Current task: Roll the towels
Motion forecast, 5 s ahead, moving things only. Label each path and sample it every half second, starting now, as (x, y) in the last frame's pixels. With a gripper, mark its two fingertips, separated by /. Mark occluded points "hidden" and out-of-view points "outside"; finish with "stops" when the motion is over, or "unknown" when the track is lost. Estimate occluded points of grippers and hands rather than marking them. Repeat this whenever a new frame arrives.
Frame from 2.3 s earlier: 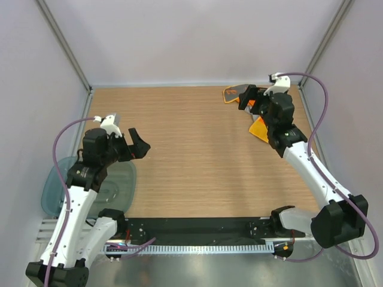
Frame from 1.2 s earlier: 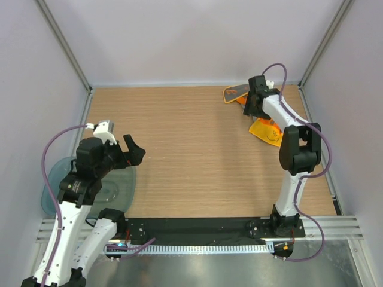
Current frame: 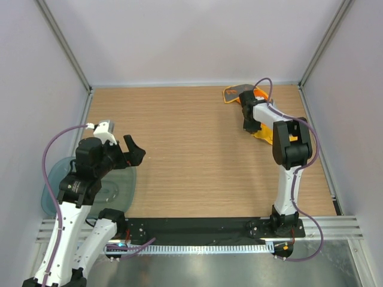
orange and grey patterned towel: (257, 114) (242, 130) (227, 146) (223, 149) (223, 149) (220, 149) (210, 148) (200, 151) (193, 114) (195, 130) (197, 150)
robot's left gripper: (124, 153)/(145, 151) (122, 153)/(143, 149) (145, 154)/(163, 148) (177, 140)/(187, 138) (189, 133)/(197, 131) (196, 131)/(196, 131) (178, 127)/(178, 127) (154, 132)/(154, 132) (147, 92)/(147, 92) (142, 145)/(142, 145) (145, 162)/(145, 162)
robot's right gripper: (253, 133)/(253, 133) (229, 139)/(229, 139) (227, 200)/(227, 200) (227, 203)/(227, 203) (228, 204)/(228, 204) (228, 204)/(228, 204) (229, 192)/(229, 192) (235, 146)/(235, 146) (239, 96)/(239, 96) (245, 156)/(245, 156) (242, 161)/(252, 164)

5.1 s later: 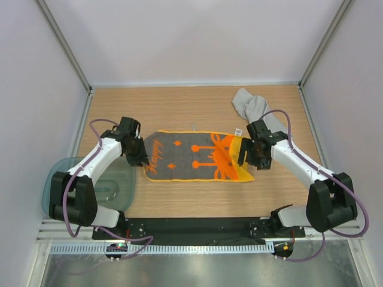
robot's left gripper: (144, 165)/(148, 163) (141, 138)/(155, 133) (143, 140)/(156, 136) (142, 144)/(155, 139) (154, 140)/(154, 140) (137, 135)/(156, 130) (138, 149)/(157, 144) (141, 170)/(155, 165) (139, 170)/(149, 165) (142, 170)/(143, 170) (146, 169)/(146, 169)
robot's right gripper: (241, 164)/(257, 168) (235, 146)/(252, 149) (233, 141)/(249, 143) (235, 139)/(251, 142) (237, 147)/(252, 150) (236, 149)/(252, 152) (240, 147)/(257, 151) (239, 154)/(256, 158) (236, 156)/(252, 160) (234, 157)/(250, 161) (245, 163)/(259, 168)

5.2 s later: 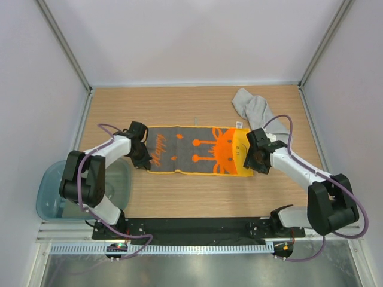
orange and grey patterned towel: (199, 151) (199, 151) (200, 150) (201, 148) (201, 140) stops
robot's left gripper: (148, 169)/(148, 169) (151, 168)/(151, 168) (149, 165)/(149, 165) (149, 149)/(149, 149) (152, 134)/(152, 134) (150, 131)/(150, 131) (146, 127)/(155, 123) (138, 129)/(151, 122) (143, 138)/(158, 132) (138, 150)/(153, 147) (179, 136)/(184, 136)
robot's right gripper: (248, 168)/(259, 171) (249, 171)/(252, 173) (255, 170)/(255, 170) (255, 155)/(255, 155) (256, 139)/(256, 139) (253, 132)/(253, 132) (250, 127)/(260, 130) (253, 119)/(267, 124) (246, 144)/(253, 148) (245, 144)/(253, 149) (247, 146)/(256, 151)

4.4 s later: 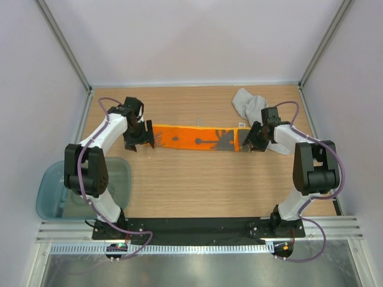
orange and grey patterned towel: (199, 138) (199, 138) (199, 138) (199, 138) (199, 138) (199, 138) (199, 138) (200, 139) (202, 140) (200, 145) (193, 146)
robot's left gripper: (138, 150)/(153, 147) (171, 136)/(179, 135) (202, 143)/(203, 143) (202, 149)/(202, 149) (202, 147)/(203, 147) (196, 143)/(197, 143) (193, 148)/(194, 148) (194, 148)/(194, 148) (196, 150)/(196, 150) (203, 158)/(204, 158) (173, 143)/(187, 139)
robot's right gripper: (244, 144)/(252, 149) (247, 146)/(255, 151) (249, 151)/(258, 157) (249, 150)/(260, 156) (247, 149)/(258, 156) (246, 149)/(257, 155) (245, 149)/(255, 155) (247, 146)/(251, 149) (252, 152)/(253, 152) (248, 135)/(249, 136) (212, 125)/(213, 126)

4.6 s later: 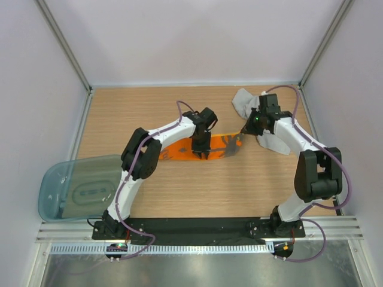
orange and grey patterned towel: (199, 147) (191, 145) (184, 146) (178, 148) (178, 148) (178, 148) (178, 148) (178, 148) (178, 148) (180, 150) (184, 153)
robot's left gripper: (202, 158)/(207, 158) (161, 136)/(176, 130) (130, 152)/(150, 148) (121, 160)/(143, 156) (121, 160)/(143, 156) (121, 160)/(142, 155) (134, 158)/(153, 153) (149, 153)/(166, 148) (155, 156)/(168, 153) (161, 157)/(161, 157) (156, 156)/(156, 156)
robot's right gripper: (242, 132)/(243, 132) (206, 124)/(207, 125) (178, 133)/(178, 133) (165, 144)/(166, 144) (152, 154)/(162, 154) (150, 141)/(165, 142) (200, 141)/(214, 144) (204, 153)/(216, 156) (202, 156)/(208, 158) (202, 159)/(204, 160) (206, 167)/(214, 169)

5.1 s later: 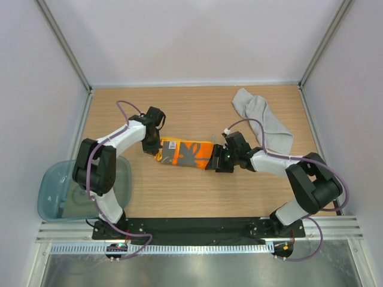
orange and grey patterned towel: (184, 153) (184, 154) (186, 156) (189, 159) stops
robot's left gripper: (155, 154)/(155, 154) (169, 149)/(169, 149) (169, 153)/(169, 153) (168, 156)/(168, 156) (172, 142)/(193, 148) (189, 165)/(209, 172) (208, 182)/(215, 186) (207, 177)/(215, 183) (204, 174)/(211, 179) (207, 177)/(210, 179) (210, 182)/(210, 182)
robot's right gripper: (207, 169)/(217, 171) (212, 153)/(215, 153) (208, 153)/(208, 153) (215, 167)/(217, 167) (219, 140)/(238, 144) (236, 158)/(252, 166) (240, 168)/(256, 175) (242, 169)/(258, 177) (241, 168)/(256, 176) (239, 170)/(255, 178) (229, 169)/(244, 177)

